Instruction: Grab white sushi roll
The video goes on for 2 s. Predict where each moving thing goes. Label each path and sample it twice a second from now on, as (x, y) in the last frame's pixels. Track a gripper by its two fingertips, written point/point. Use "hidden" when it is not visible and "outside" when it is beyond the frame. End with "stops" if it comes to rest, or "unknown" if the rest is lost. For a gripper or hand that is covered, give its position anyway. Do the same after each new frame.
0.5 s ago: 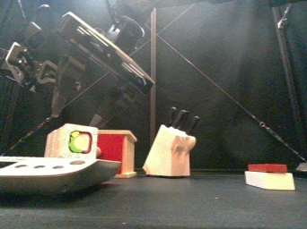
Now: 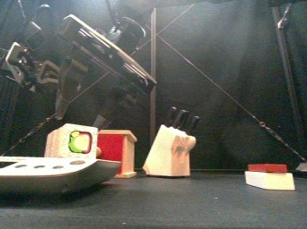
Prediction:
right gripper: (59, 120)/(95, 131) (58, 122)/(95, 133) (54, 131)/(93, 141) (52, 142)/(90, 149) (55, 144)/(89, 150)

